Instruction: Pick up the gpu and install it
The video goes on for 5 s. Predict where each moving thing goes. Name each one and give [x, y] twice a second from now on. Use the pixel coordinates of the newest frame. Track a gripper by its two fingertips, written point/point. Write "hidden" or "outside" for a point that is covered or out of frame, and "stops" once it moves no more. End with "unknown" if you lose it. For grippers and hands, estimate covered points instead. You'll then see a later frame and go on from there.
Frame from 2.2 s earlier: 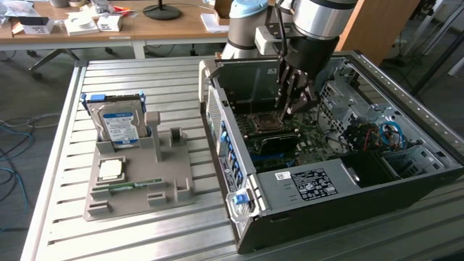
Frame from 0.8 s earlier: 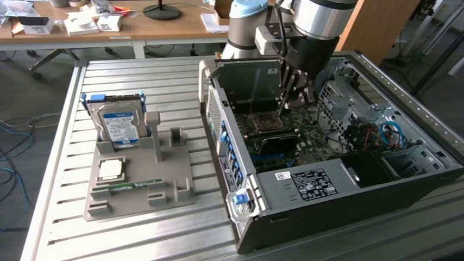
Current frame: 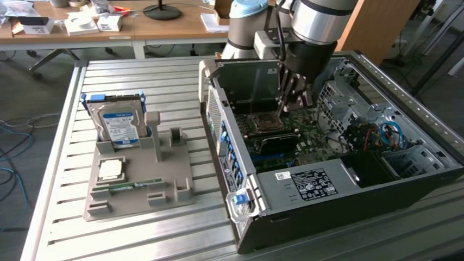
gripper: [283, 115]/[283, 115] [282, 118]/[282, 118] [281, 121]/[281, 121] [280, 124]/[280, 124] [279, 127]/[279, 127] [278, 129]/[278, 130] [278, 130]/[278, 130] [275, 129]/[275, 130] stops

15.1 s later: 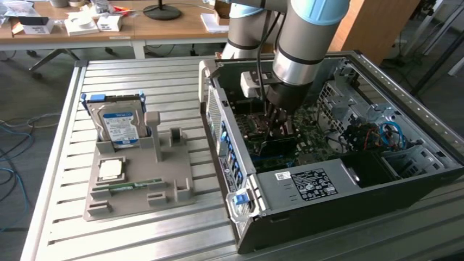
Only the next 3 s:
gripper: [270, 138]/[270, 138] [271, 135]/[271, 135] [272, 131]/[272, 132] [273, 127]/[273, 128] [274, 124]/[274, 124] [275, 121]/[275, 121] [276, 119]/[276, 119]

